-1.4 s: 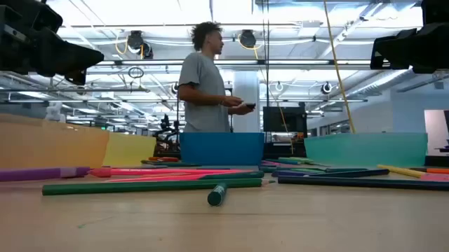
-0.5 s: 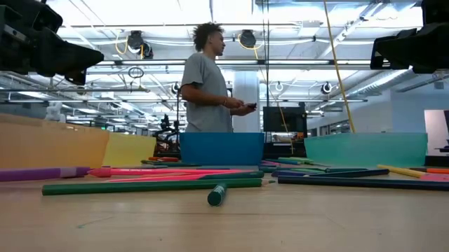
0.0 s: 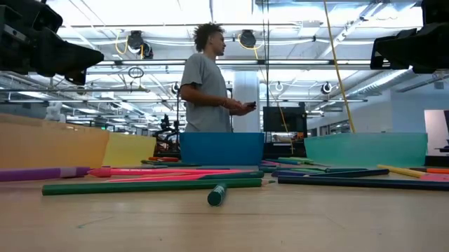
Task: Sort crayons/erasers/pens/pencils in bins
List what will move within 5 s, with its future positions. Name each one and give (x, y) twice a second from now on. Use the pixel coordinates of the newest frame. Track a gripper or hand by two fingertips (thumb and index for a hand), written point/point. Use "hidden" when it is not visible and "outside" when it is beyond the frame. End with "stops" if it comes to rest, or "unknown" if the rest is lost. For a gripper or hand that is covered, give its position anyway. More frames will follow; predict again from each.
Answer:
light green crayon: (295, 160) (295, 160) (295, 160) (295, 160) (295, 160) (295, 160) (295, 160) (293, 148) (289, 127) (285, 106) hidden
hand (person's right) on the left: (241, 104)/(244, 107) (241, 102)/(245, 105) (242, 100)/(245, 102) (243, 98)/(246, 100) (243, 98)/(247, 100) (243, 98)/(248, 100) (243, 99)/(249, 102) (251, 90)/(256, 92) (261, 72)/(265, 72) (270, 55)/(273, 52) (284, 57)/(287, 54)
hand (person's left) on the right: (250, 104)/(255, 107) (250, 102)/(255, 105) (250, 101)/(254, 103) (249, 99)/(254, 102) (248, 98)/(253, 101) (248, 97)/(253, 101) (249, 102)/(253, 104) (254, 105)/(258, 109) (258, 110)/(262, 114) (262, 115)/(266, 120) (261, 117)/(263, 122)
robot's right gripper: (379, 59)/(379, 59) (378, 50)/(378, 50) (342, 46)/(342, 46) (283, 75)/(284, 77) (298, 123)/(300, 124) (282, 151)/(286, 150) (283, 160)/(283, 158) (285, 163)/(284, 162) (282, 162)/(282, 162) (280, 109)/(280, 108) (325, 106)/(325, 105)

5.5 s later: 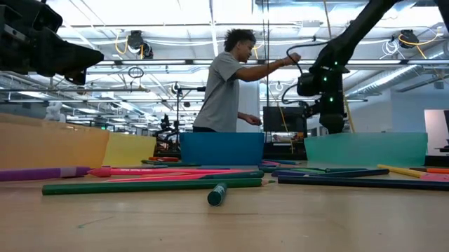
dark crayon: hidden hidden hidden hidden hidden hidden hidden hidden hidden (429, 69) (354, 105)
hand (person's right) on the left: (298, 59)/(301, 57) (294, 53)/(296, 51) (277, 76)/(279, 78) (248, 104)/(250, 109) (218, 107)/(220, 112) (195, 109)/(196, 114) (173, 110)/(175, 114) (156, 109)/(158, 114) (135, 105)/(138, 109) (121, 111)/(123, 115) (128, 111)/(131, 114)
hand (person's left) on the right: (259, 119)/(261, 124) (260, 117)/(263, 122) (260, 115)/(263, 120) (248, 111)/(249, 114) outside outside outside outside (140, 76)/(141, 71) (112, 50)/(115, 46) (114, 53)/(116, 49)
robot's right gripper: (335, 144)/(335, 144) (333, 136)/(334, 133) (347, 84)/(343, 84) outside outside outside outside outside outside outside (363, 106)/(363, 106)

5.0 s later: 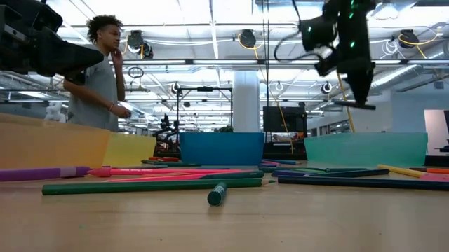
hand (person's right) on the left: (128, 111)/(131, 114) (131, 108)/(134, 111) (136, 108)/(139, 112) (144, 104)/(147, 107) (148, 99)/(151, 102) (173, 104)/(176, 107) (191, 110)/(195, 113) (190, 117)/(193, 120) (187, 122)/(189, 124) stops
hand (person's left) on the right: (114, 53)/(116, 49) (135, 74)/(139, 71) (134, 104)/(138, 107) (142, 108)/(146, 112) (148, 110)/(154, 115) (171, 109)/(175, 112) outside outside outside outside outside
robot's left gripper: (103, 57)/(100, 56) (103, 57)/(100, 56) (103, 57)/(100, 56) (103, 57)/(100, 56) (103, 57)/(100, 55) (103, 37)/(101, 34) (115, 49)/(114, 46) (139, 72)/(141, 67) (156, 88)/(161, 78) (165, 115)/(170, 112) (171, 139)/(171, 139)
robot's right gripper: (363, 106)/(363, 106) (360, 138)/(361, 138) (363, 145)/(363, 145) (359, 145)/(360, 143) (329, 102)/(330, 102) (295, 31)/(297, 36) (288, 17)/(289, 23) (284, 11)/(284, 17) (284, 3)/(284, 11) stops

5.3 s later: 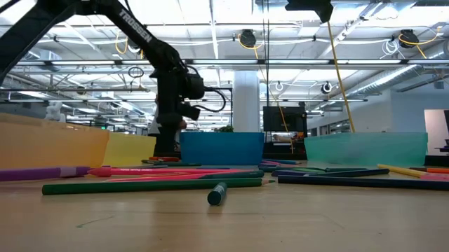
red-handled scissors: (163, 159) (163, 159) (161, 159) (167, 126) (174, 92) (190, 55) (231, 14) (246, 11) (251, 11) (269, 16) (307, 40)
hand (person's right) on the left: (184, 122)/(187, 125) outside (187, 109)/(191, 112) (187, 109)/(190, 112) (187, 109)/(190, 112) stops
robot's left gripper: (172, 152)/(172, 152) (170, 158)/(170, 159) (166, 163)/(166, 163) (166, 162)/(166, 162) (167, 132)/(167, 132) (198, 47)/(199, 46) (221, 4)/(221, 4) outside outside outside (191, 2)/outside
robot's right gripper: outside/(285, 7) outside/(285, 7) (286, 1)/(286, 9) (286, 1)/(286, 9) (286, 1)/(286, 8) (274, 8)/(277, 17) outside/(257, 2) outside (243, 5)/(246, 9) (249, 10)/(251, 11) (306, 49)/(308, 50)

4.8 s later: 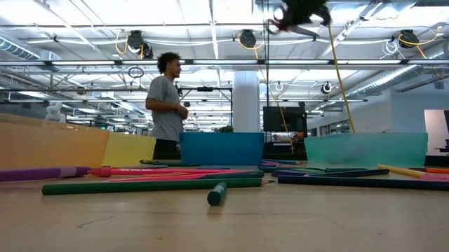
red-handled scissors: (290, 24) (327, 62) (344, 97) (365, 131) hidden hidden hidden hidden hidden hidden hidden
hand (person's left) on the right: (184, 107)/(187, 111) (184, 114)/(186, 117) (185, 114)/(187, 118) (185, 115)/(186, 120) (185, 115)/(187, 120) (187, 116)/(188, 120) (186, 116)/(188, 120) (186, 116)/(187, 120) outside outside outside
robot's right gripper: (279, 28)/(281, 28) (312, 65)/(314, 65) (337, 105)/(339, 105) (354, 140)/(358, 138) (324, 119)/(331, 119) (302, 54)/(298, 60) (197, 37)/(195, 50) (124, 108)/(127, 114) (121, 167)/(120, 166) (133, 181)/(130, 179) (133, 181)/(132, 179)

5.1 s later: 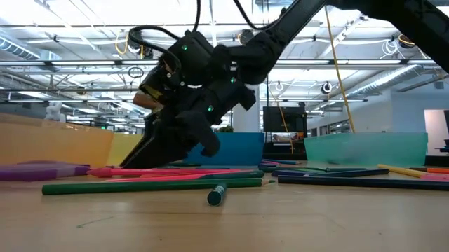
purple marker: (46, 172) (166, 145) (287, 118) hidden hidden hidden hidden hidden hidden hidden hidden
hand (person's right) on the left: outside outside (177, 110)/(180, 113) (177, 110)/(180, 114) (177, 112)/(180, 116) (177, 113)/(180, 116) (179, 112)/(182, 116) (182, 112)/(185, 115) (184, 111)/(188, 115) (186, 111)/(190, 114) (188, 110)/(192, 113)
hand (person's left) on the right: outside outside (184, 115)/(187, 119) (185, 116)/(187, 120) (184, 117)/(186, 121) (184, 118)/(186, 122) (186, 116)/(188, 120) (189, 114)/(192, 118) (192, 112)/(195, 115) stops
robot's right gripper: (135, 173)/(133, 171) (179, 78)/(176, 79) (310, 79)/(312, 79) (356, 128)/(361, 128) (325, 114)/(334, 115) (289, 114)/(298, 115) (284, 147)/(292, 147) (288, 165)/(293, 165) (293, 166)/(294, 166) (276, 113)/(277, 113) (231, 117)/(232, 117)

